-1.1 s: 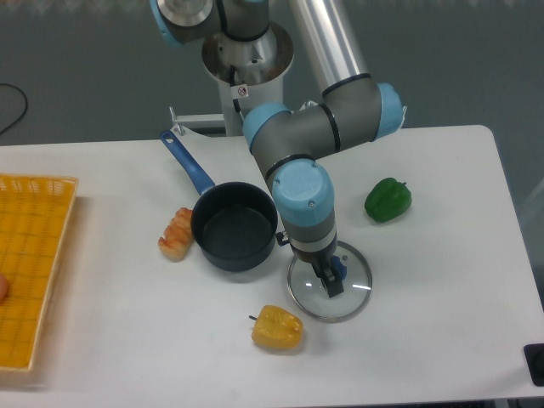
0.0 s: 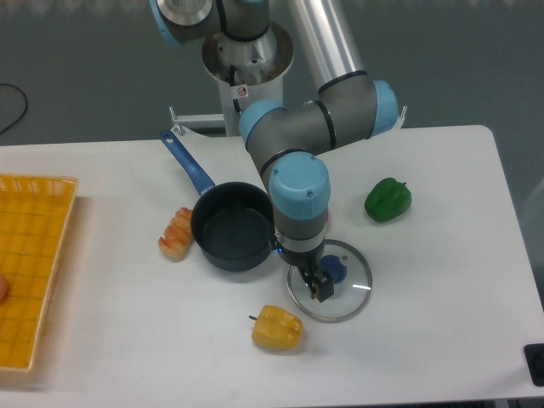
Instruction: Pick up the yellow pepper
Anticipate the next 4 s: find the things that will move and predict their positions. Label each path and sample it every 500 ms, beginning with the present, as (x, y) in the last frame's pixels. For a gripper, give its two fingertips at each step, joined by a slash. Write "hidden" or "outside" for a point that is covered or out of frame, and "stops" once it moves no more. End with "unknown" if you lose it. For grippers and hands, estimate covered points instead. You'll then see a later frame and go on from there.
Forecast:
yellow bell pepper: (277, 328) (277, 328) (277, 328) (277, 328) (277, 328) (278, 329) (277, 310) (275, 284) (274, 264)
gripper: (313, 295)/(285, 258) (311, 310)/(276, 280) (309, 317)/(279, 283) (309, 339)/(296, 296) (283, 348)/(271, 304) (278, 347)/(267, 307) (279, 338)/(272, 311) (281, 301)/(270, 275) (271, 271)/(258, 244)

